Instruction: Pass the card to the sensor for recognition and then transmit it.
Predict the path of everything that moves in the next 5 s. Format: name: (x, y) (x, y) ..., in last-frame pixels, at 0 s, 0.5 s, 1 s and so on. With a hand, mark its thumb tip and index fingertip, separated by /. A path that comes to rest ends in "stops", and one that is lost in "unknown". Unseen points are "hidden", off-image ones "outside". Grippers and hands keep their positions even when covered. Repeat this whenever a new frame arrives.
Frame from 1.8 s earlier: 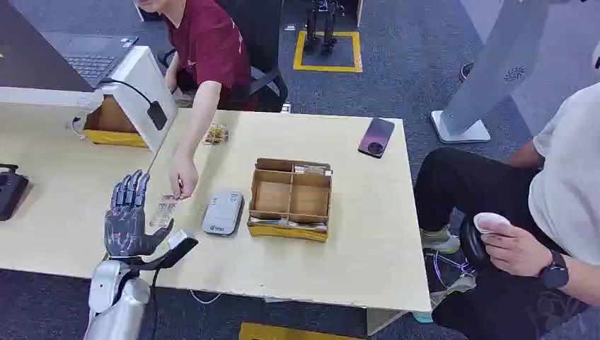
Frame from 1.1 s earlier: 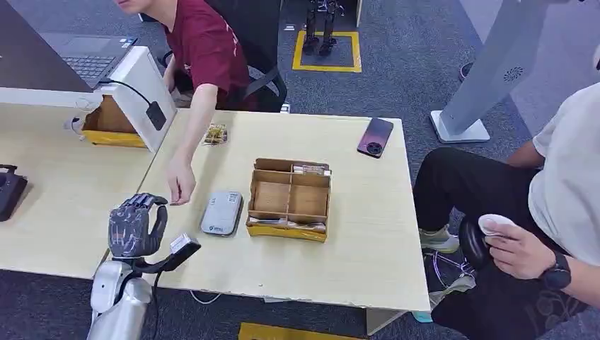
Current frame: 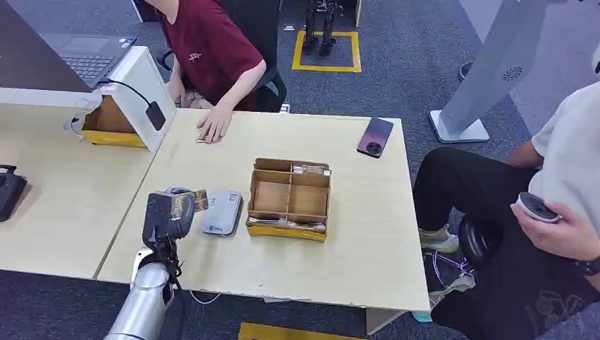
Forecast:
printed card in clear sleeve: (190, 202) (198, 206) (202, 211) (205, 213) (207, 212) (208, 209) (206, 210) (205, 212) (205, 214) stops
white and black VR controller: (539, 211) (514, 219) (498, 218) (485, 217) (476, 218) (470, 222) (463, 225) (459, 230) (459, 232) (465, 229) (471, 226)
five-fingered robot hand: (190, 199)/(187, 192) (198, 201)/(197, 194) (202, 205)/(202, 198) (206, 208)/(205, 200) (208, 206)/(208, 199) (209, 203)/(207, 197) (206, 203)/(206, 198) (206, 208)/(205, 200) (207, 211)/(203, 202) stops
left-side hand of person in maroon shirt: (185, 96)/(179, 104) (196, 100)/(192, 108) (202, 101)/(206, 108) stops
operator's hand with wristwatch: (547, 204)/(511, 206) (518, 209)/(490, 216) (501, 207)/(475, 216) (490, 206)/(465, 216) (479, 207)/(457, 217) (472, 212)/(452, 223) (463, 218)/(446, 229) (458, 222)/(442, 234) (459, 223)/(443, 236) (468, 221)/(450, 233) (477, 220)/(457, 230)

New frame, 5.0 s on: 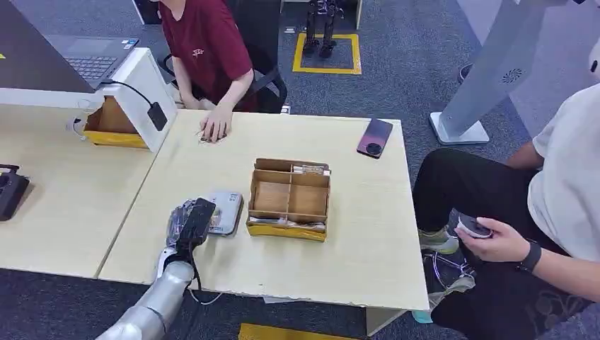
printed card in clear sleeve: (206, 217) (184, 201) (173, 182) (156, 165) (131, 152) (123, 148) (161, 146) (189, 142) (196, 137) (204, 132) (205, 131)
white and black VR controller: (471, 226) (487, 234) (478, 217) (472, 207) (472, 208) (474, 211) (510, 224) (530, 225) (525, 213) (520, 201) (509, 202)
five-fingered robot hand: (208, 212)/(203, 204) (182, 197)/(182, 192) (174, 178)/(175, 171) (159, 162)/(161, 154) (134, 151)/(134, 143) (130, 148)/(114, 131) (150, 161)/(100, 134) (189, 194)/(138, 158) (238, 233)/(210, 189) (287, 272)/(283, 219) (296, 264)/(303, 216)
right-side hand of person in maroon shirt: (201, 129)/(205, 139) (195, 125)/(203, 137) (178, 134)/(187, 142) (161, 140)/(168, 147) (144, 138)/(144, 150) (139, 136)/(139, 151) (172, 138)/(176, 149) (195, 136)/(201, 144) (198, 130)/(205, 138) (200, 124)/(208, 133) (202, 121)/(208, 131)
operator's hand with wristwatch: (477, 220)/(457, 230) (490, 223)/(471, 239) (474, 204)/(461, 216) (463, 194)/(454, 203) (462, 196)/(453, 204) (462, 199)/(457, 207) (495, 211)/(490, 222) (514, 212)/(510, 225) (510, 200)/(507, 214) (506, 188)/(505, 203) (495, 190)/(495, 205)

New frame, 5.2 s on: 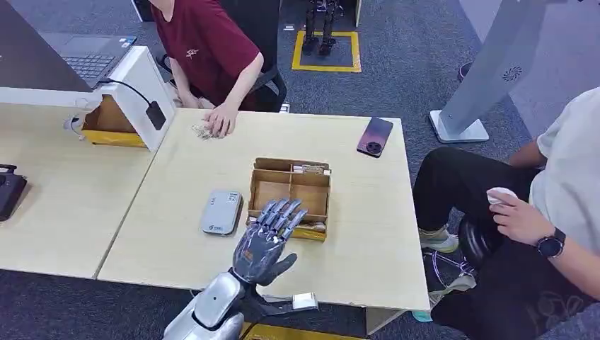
white and black VR controller: (502, 204) (492, 211) (481, 219) (481, 220) stops
five-fingered robot hand: (295, 255)/(307, 210) (289, 253)/(298, 207) (282, 250)/(289, 204) (279, 251)/(285, 205) (275, 244)/(278, 197) (272, 239)/(273, 191) (270, 236)/(270, 187) (270, 230)/(270, 192) (272, 220)/(275, 208) (274, 218)/(278, 211) (278, 221)/(278, 200)
right-side hand of person in maroon shirt: (203, 119)/(207, 131) (203, 121)/(207, 132) (203, 122)/(207, 133) (203, 121)/(207, 130) (205, 118)/(211, 126) (203, 119)/(209, 128) (198, 122)/(204, 132) (195, 123)/(200, 134) (194, 124)/(199, 134) (185, 129)/(194, 137) (183, 130)/(194, 139)
left-side hand of person in maroon shirt: (201, 101)/(208, 108) (201, 101)/(208, 108) (201, 101)/(208, 108) (201, 101)/(208, 108) (201, 101)/(208, 108) (201, 101)/(208, 107) (201, 100)/(209, 107) (202, 100)/(209, 106) (202, 100)/(208, 106) (199, 100)/(199, 107) (198, 100)/(195, 108)
operator's hand with wristwatch: (489, 193)/(490, 208) (480, 201)/(482, 215) (470, 210)/(474, 223) (469, 211)/(472, 224) (467, 212)/(472, 226) (468, 213)/(472, 227) (469, 214)/(473, 227) stops

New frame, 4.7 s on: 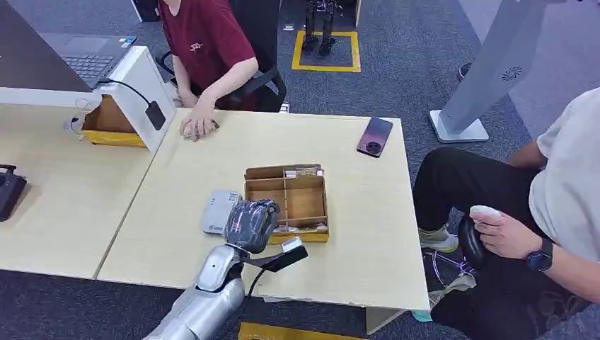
printed card in clear sleeve: (198, 131) (203, 130) (208, 130) stops
white and black VR controller: (486, 221) (486, 220) (487, 219) (485, 217) (482, 214) (485, 212) (503, 207) (509, 212) (532, 212) (541, 215) (531, 224)
five-fingered robot hand: (275, 219)/(278, 209) (279, 222)/(278, 195) (284, 225)/(278, 181) (284, 226)/(277, 176) (285, 226)/(279, 175) (289, 223)/(283, 174) (292, 224)/(285, 174) (294, 224)/(286, 172) (287, 228)/(283, 177) (286, 247)/(292, 196) (283, 263)/(293, 211)
right-side hand of person in maroon shirt: (181, 131)/(192, 139) (185, 130)/(195, 139) (188, 128)/(197, 140) (190, 128)/(199, 142) (192, 130)/(200, 142) (228, 166)/(244, 165) (243, 185)/(255, 179) (253, 178)/(264, 175) (255, 174)/(267, 172) (258, 177)/(273, 177) (255, 172)/(278, 174)
left-side hand of person in maroon shirt: (198, 100)/(195, 108) (198, 100)/(195, 108) (198, 100)/(195, 108) (198, 100)/(196, 108) (199, 100)/(197, 108) (202, 101)/(212, 107) stops
operator's hand with wristwatch: (472, 214)/(475, 226) (473, 213)/(476, 225) (473, 211)/(477, 224) (471, 208)/(475, 222) (467, 205)/(471, 219) (470, 204)/(472, 217) (487, 197)/(489, 211) (493, 205)/(495, 219) (514, 202)/(517, 218) (523, 206)/(527, 221) (514, 217)/(520, 232)

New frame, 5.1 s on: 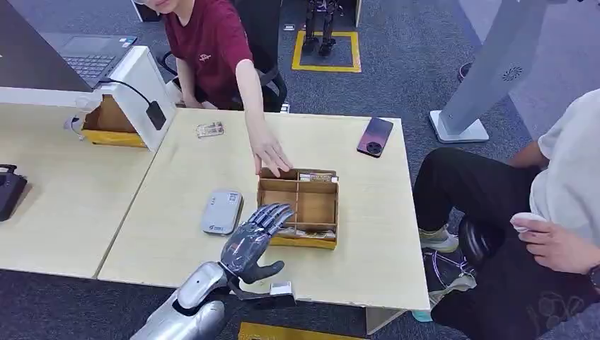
gold-brown sleeved card: (277, 229) (277, 229) (277, 229) (277, 229) (277, 229) (277, 229) (277, 229) (277, 229) (272, 227) (268, 194) (263, 154)
white and black VR controller: (530, 227) (522, 231) (518, 234) (525, 232) (532, 230) (538, 229) (539, 229) (541, 229) (543, 228) (542, 217) (541, 203)
five-fingered robot hand: (283, 263)/(293, 211) (278, 262)/(292, 213) (266, 245)/(278, 199) (267, 243)/(277, 195) (269, 240)/(276, 191) (270, 240)/(279, 189) (270, 242)/(279, 190) (269, 239)/(278, 190) (266, 226)/(273, 212) (262, 192)/(268, 184) (258, 153)/(263, 143)
right-side hand of person in maroon shirt: (258, 174)/(278, 176) (257, 174)/(278, 176) (262, 167)/(277, 176) (265, 176)/(283, 172) (268, 183)/(287, 169) (267, 182)/(287, 169) (268, 183)/(287, 169) (268, 183)/(286, 169) (268, 183)/(287, 169) stops
left-side hand of person in maroon shirt: (202, 103)/(212, 108) (202, 103)/(212, 108) (202, 103)/(212, 108) (202, 103)/(212, 108) (202, 103)/(212, 108) (202, 103)/(212, 108) (202, 103)/(212, 108) (202, 103)/(212, 108) (190, 98)/(187, 104) (185, 90)/(179, 100) (182, 81)/(176, 96)
operator's hand with wristwatch: (513, 221)/(519, 236) (506, 225)/(513, 240) (502, 228)/(509, 242) (508, 226)/(515, 241) (514, 223)/(522, 239) (519, 223)/(527, 238) (519, 224)/(528, 239) (523, 225)/(529, 239) (525, 223)/(530, 236) (524, 213)/(528, 227) (523, 202)/(526, 216)

